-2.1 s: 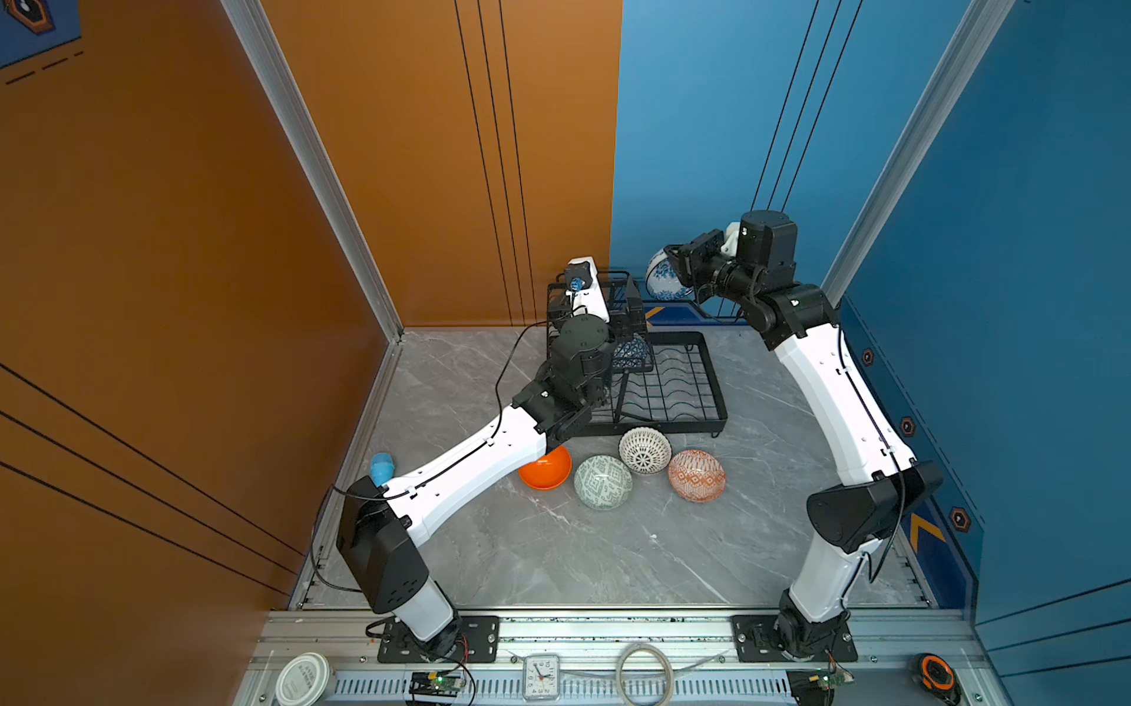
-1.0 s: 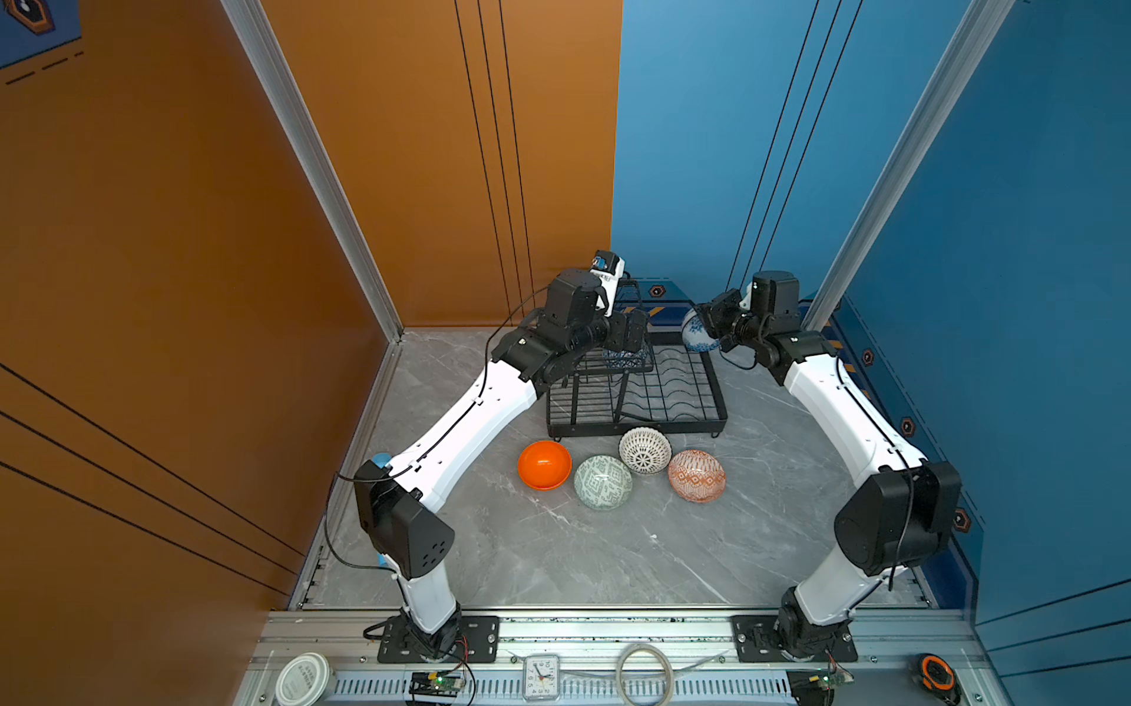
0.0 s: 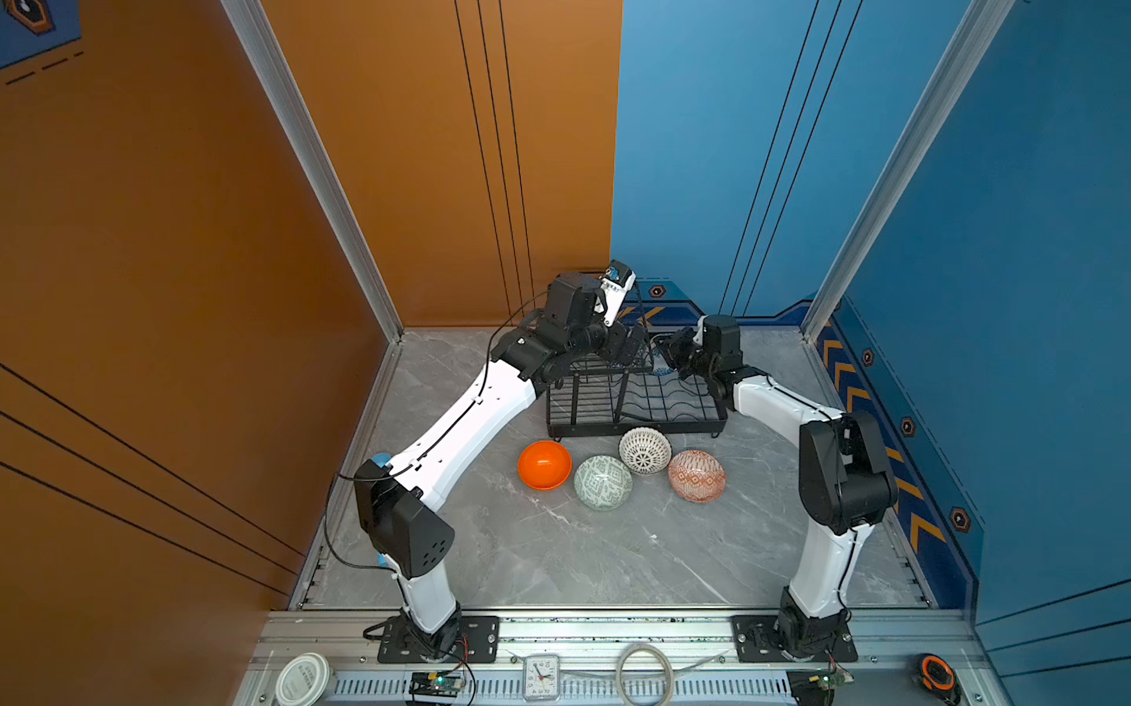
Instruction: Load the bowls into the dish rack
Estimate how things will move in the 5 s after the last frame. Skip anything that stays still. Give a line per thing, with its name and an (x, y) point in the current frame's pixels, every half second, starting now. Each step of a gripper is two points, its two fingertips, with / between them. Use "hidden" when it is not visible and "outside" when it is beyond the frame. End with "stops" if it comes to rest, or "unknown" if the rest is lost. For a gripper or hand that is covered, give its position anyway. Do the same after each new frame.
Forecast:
white bowl with blue pattern: (664, 362) (649, 365) (640, 365) (633, 367) (628, 368) stops
robot's right gripper: (656, 339)/(656, 341) (639, 347)/(640, 349) (630, 347)/(630, 349) (623, 347)/(623, 349) (620, 348)/(620, 350) (620, 349)/(621, 351) (625, 354)/(625, 356) stops

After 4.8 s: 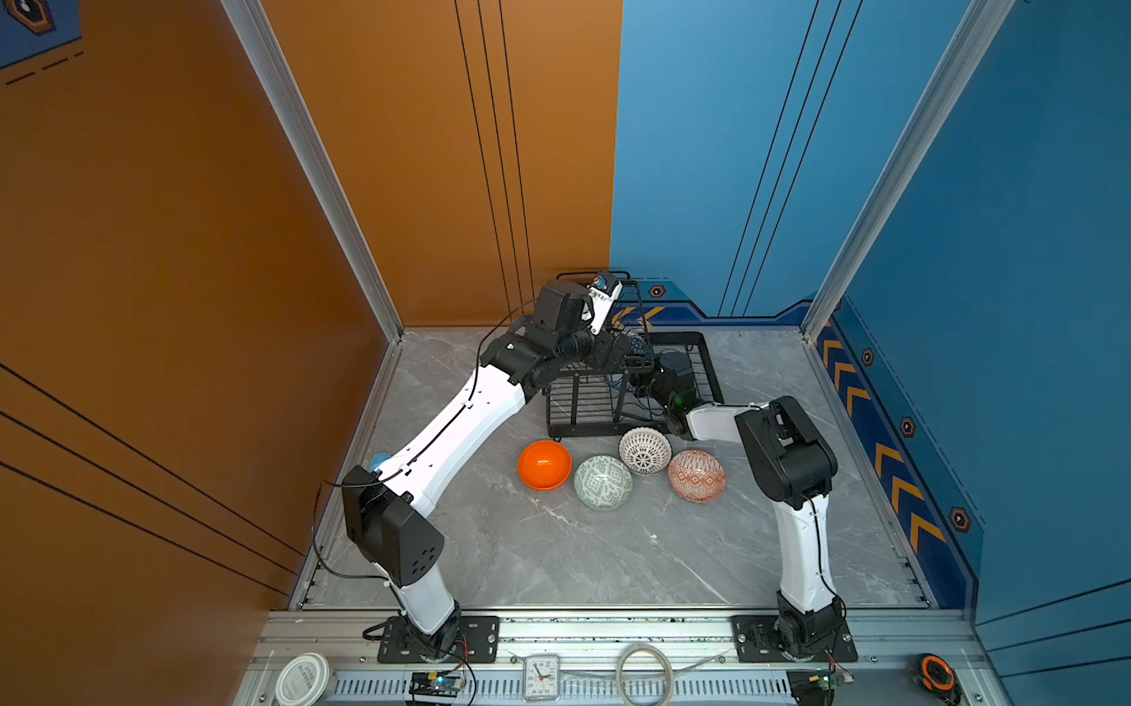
robot's left gripper: (587, 317)/(629, 341) (589, 316)/(630, 340) (592, 314)/(633, 337) (594, 314)/(635, 338) (592, 313)/(634, 337) (590, 312)/(632, 336) (566, 308)/(612, 327) (501, 337)/(551, 335) (471, 418)/(514, 397) (486, 475)/(525, 448) (500, 489)/(528, 470)
robot's right gripper: (628, 352)/(627, 358) (633, 350)/(631, 361) (636, 348)/(635, 363) (638, 342)/(637, 359) (646, 345)/(644, 364) (659, 344)/(657, 374) (679, 335)/(678, 370) (685, 337)/(695, 371) (680, 355)/(703, 384) (641, 351)/(680, 371) (607, 388)/(653, 396)

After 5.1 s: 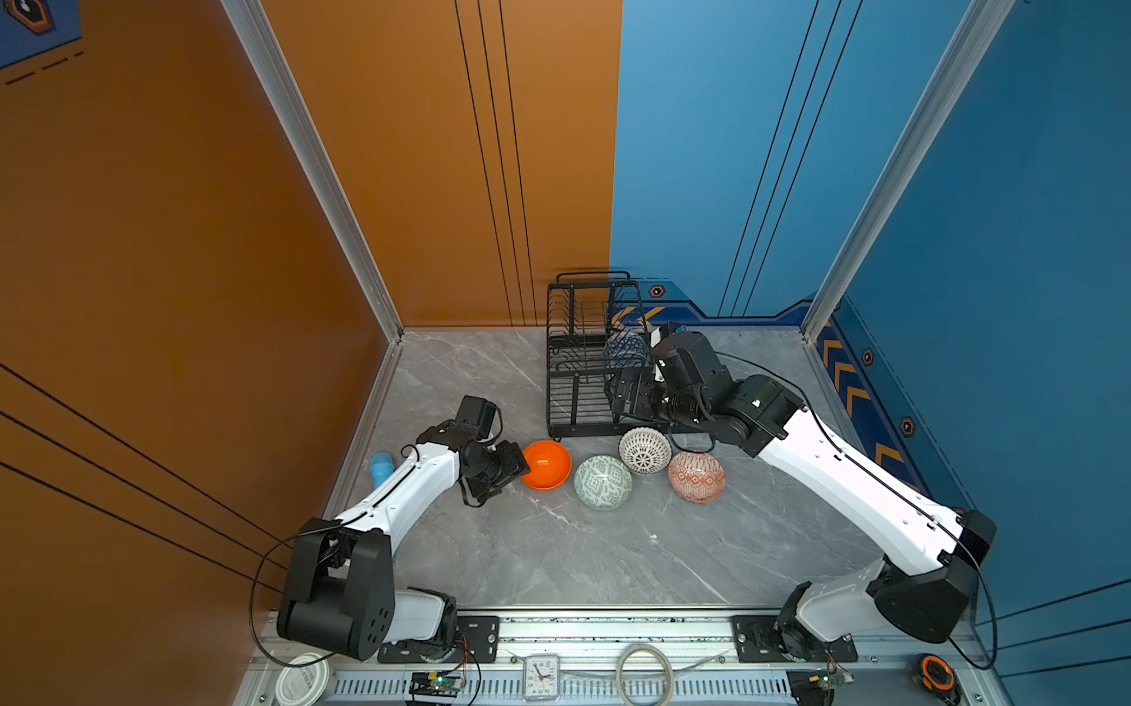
plain orange bowl: (544, 464) (544, 464) (544, 464) (542, 462) (536, 453) (510, 412) (487, 359) (488, 312) (523, 284) (569, 282) (584, 283)
robot's left gripper: (502, 489)/(529, 470) (513, 481)/(531, 469) (520, 478)/(531, 471) (524, 479)/(530, 475) (517, 469)/(520, 468) (495, 430)/(497, 429) (473, 381)/(474, 379) (476, 329)/(477, 327) (507, 297)/(509, 295) (545, 290)/(547, 289) (560, 288)/(563, 288)
robot's right gripper: (606, 388)/(652, 396) (561, 405)/(610, 403) (558, 435)/(609, 426) (569, 419)/(619, 414) (572, 413)/(623, 413) (563, 373)/(613, 384) (560, 346)/(607, 365) (564, 309)/(605, 337) (568, 268)/(597, 308) (572, 237)/(587, 286) (594, 232)/(601, 268)

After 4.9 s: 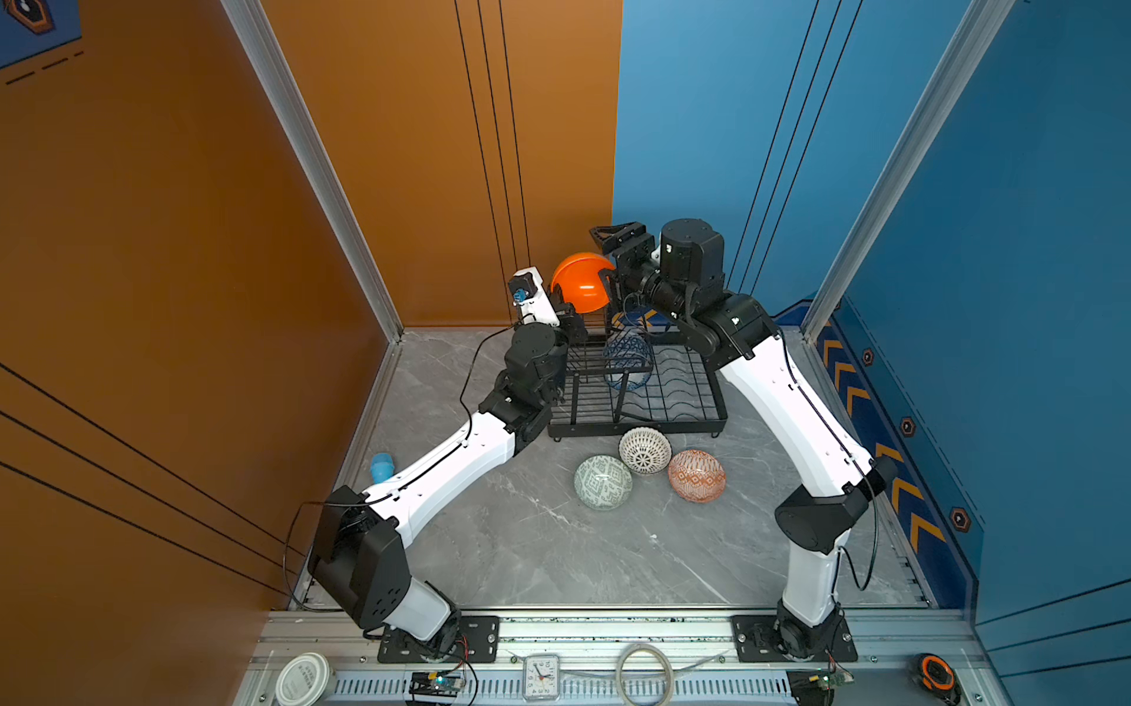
plain orange bowl: (583, 282) (588, 284) (588, 282) (595, 279) (613, 270) (658, 307) (694, 341) (690, 361) (664, 378) (642, 385) (627, 387)
robot's left gripper: (557, 288)/(560, 287) (564, 286)/(567, 286) (564, 286)/(567, 286) (549, 293)/(575, 291) (517, 306)/(570, 299) (471, 335)/(520, 320) (469, 374)/(511, 354) (480, 405)/(515, 380) (494, 417)/(526, 389) (506, 423)/(536, 394) (510, 423)/(538, 392)
robot's right gripper: (593, 230)/(601, 270) (589, 247)/(592, 265) (583, 250)/(584, 256) (590, 252)/(590, 256) (611, 243)/(612, 247) (678, 267)/(679, 270) (692, 324)/(694, 327) (690, 342)/(691, 345) (660, 359)/(661, 362) (635, 369)/(637, 372) (624, 364)/(625, 366)

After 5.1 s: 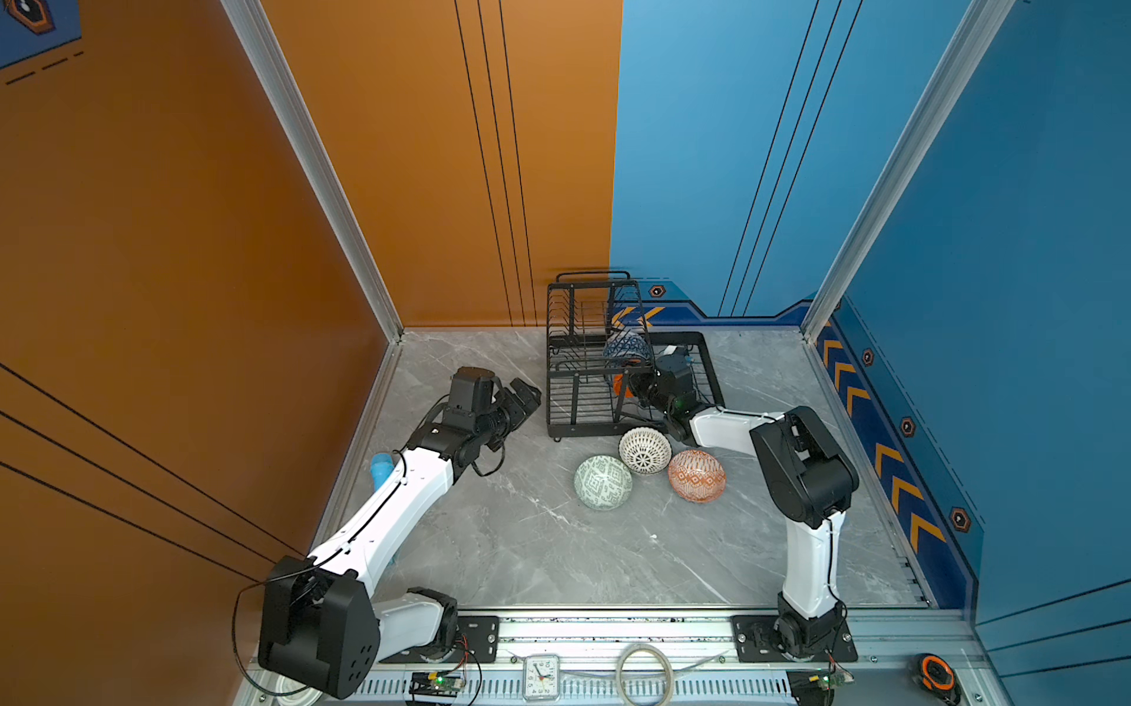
robot's left gripper: (510, 423)/(538, 393) (518, 423)/(545, 393) (534, 415)/(558, 386) stops

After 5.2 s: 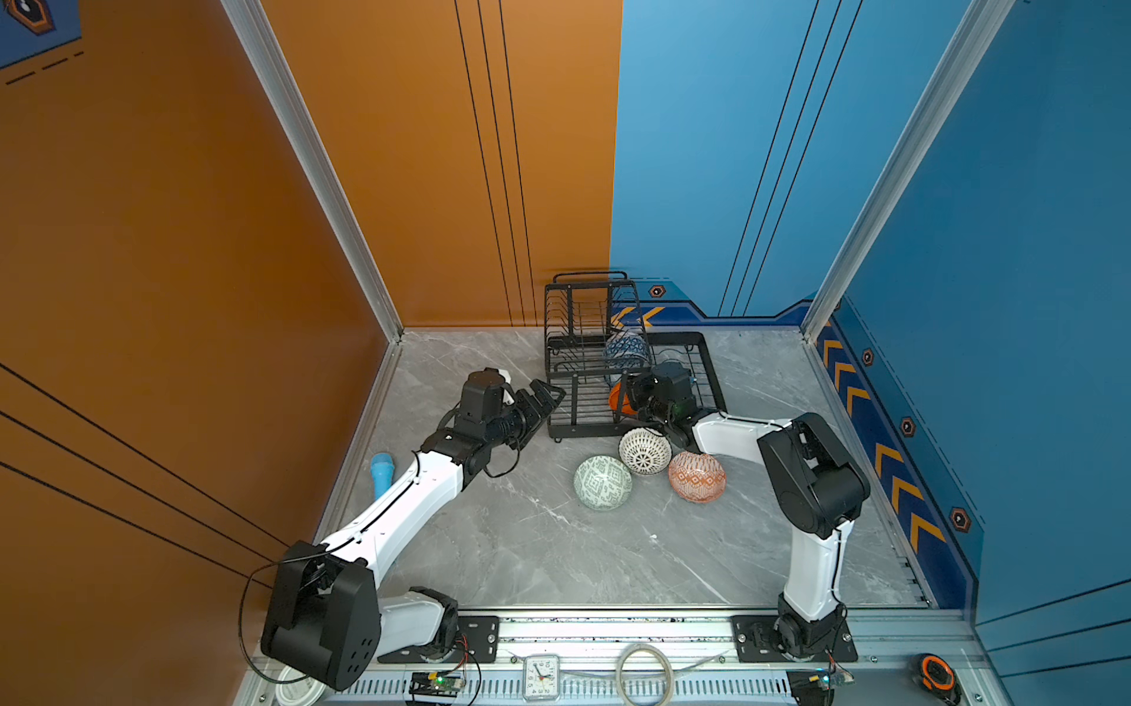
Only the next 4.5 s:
robot's left gripper: (541, 422)/(564, 393) (541, 422)/(564, 393) (541, 422)/(564, 393) (543, 423)/(567, 394) (545, 423)/(569, 395) (543, 423)/(568, 395) (536, 430)/(560, 402) (536, 469)/(563, 441) (551, 504)/(584, 484) (569, 500)/(591, 490)
robot's right gripper: (625, 378)/(626, 384) (626, 377)/(628, 387) (630, 377)/(633, 391) (636, 373)/(640, 392) (644, 364)/(647, 387) (649, 365)/(653, 393) (661, 360)/(667, 398) (679, 380)/(697, 418) (673, 400)/(713, 423) (676, 421)/(724, 436)

